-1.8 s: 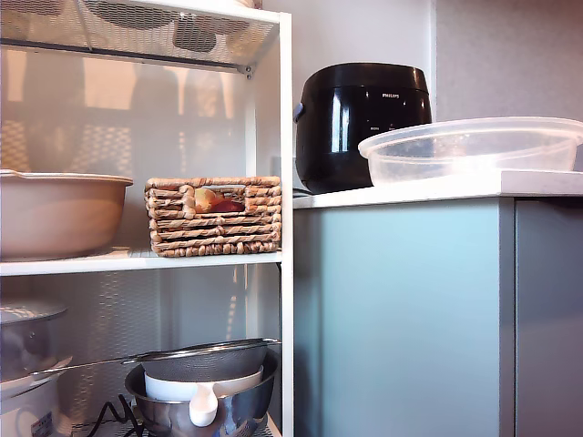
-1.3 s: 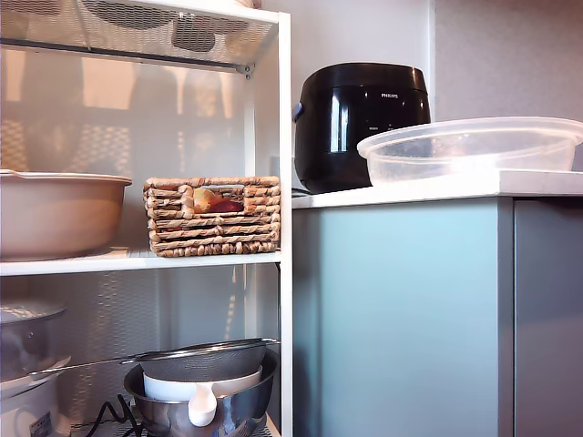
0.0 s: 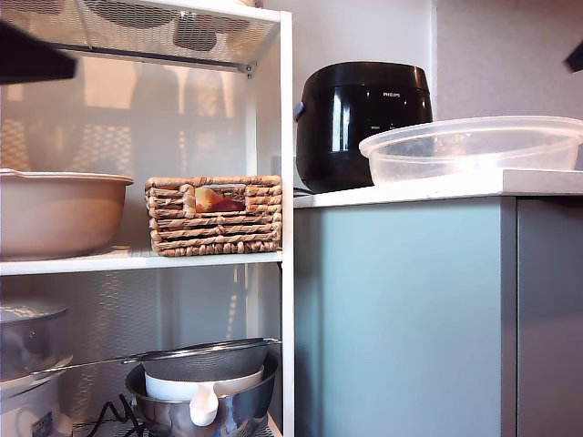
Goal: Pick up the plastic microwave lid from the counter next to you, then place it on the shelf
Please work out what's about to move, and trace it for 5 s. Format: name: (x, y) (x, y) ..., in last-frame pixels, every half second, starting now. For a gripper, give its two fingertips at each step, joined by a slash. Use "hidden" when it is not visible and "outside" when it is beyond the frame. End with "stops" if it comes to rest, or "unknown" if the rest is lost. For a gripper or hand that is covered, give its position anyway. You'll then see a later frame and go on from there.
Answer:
clear plastic microwave lid: (475, 151) (475, 151) (475, 151) (493, 148) (490, 142) (459, 95) (393, 60) (332, 65) (282, 67) (225, 50) (192, 40)
left gripper: (77, 62)/(75, 75) (96, 57)/(94, 72) (104, 55)/(101, 72) (102, 65)/(94, 81) (101, 56)/(86, 80) (97, 58)/(77, 86) (101, 42)/(83, 91) (112, 13)/(93, 84) (135, 43)/(113, 112) (135, 60)/(116, 118) (134, 75)/(119, 117)
right gripper: (564, 62)/(572, 71) (501, 85)/(510, 92) (473, 121)/(480, 126) (469, 150)/(474, 155) (454, 157)/(459, 162) (432, 109)/(437, 114) (373, 68)/(379, 73) (317, 85)/(325, 89) (280, 90)/(287, 95) (238, 66)/(248, 73) (216, 52)/(228, 59)

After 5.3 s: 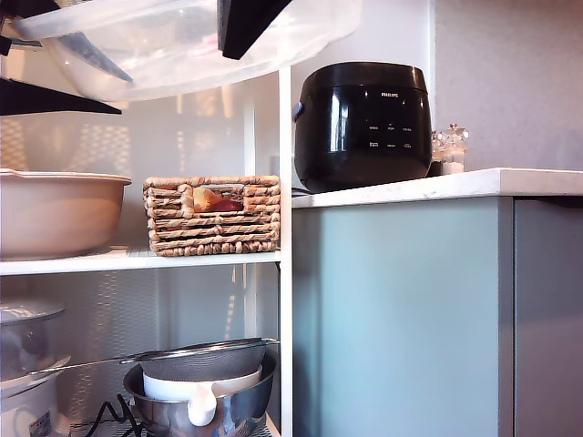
clear plastic microwave lid: (193, 39) (179, 50) (142, 68) (124, 75) (106, 81) (90, 91) (85, 93) (77, 117) (64, 136) (72, 137) (67, 141)
left gripper: (132, 81)/(122, 112) (118, 95)/(106, 123) (77, 109)/(65, 134) (71, 111)/(62, 134) (65, 113)/(58, 135) (62, 123)/(58, 142) (69, 119)/(66, 136) (67, 138)/(62, 157) (50, 144)/(43, 166) (51, 121)/(46, 153) (51, 127)/(39, 164)
right gripper: (220, 51)/(232, 58) (250, 39)/(264, 57) outside outside outside outside outside outside outside outside outside

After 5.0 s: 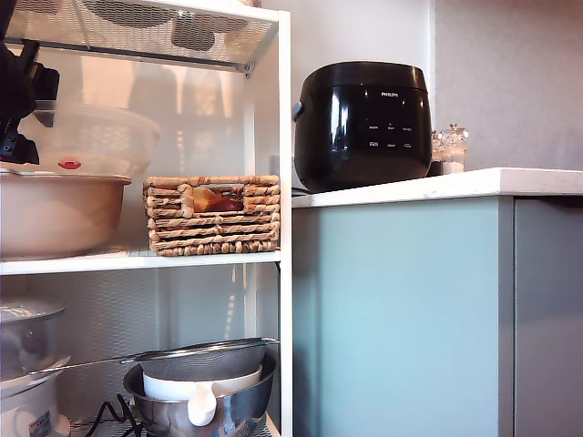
left gripper: (51, 127)/(39, 164) (59, 124)/(44, 162) (66, 113)/(46, 157) (72, 118)/(53, 164) (79, 123)/(59, 172) (74, 130)/(51, 181) (79, 88)/(57, 141) (85, 74)/(52, 132) (74, 59)/(23, 117) (66, 68)/(5, 124) (60, 78)/(0, 137)

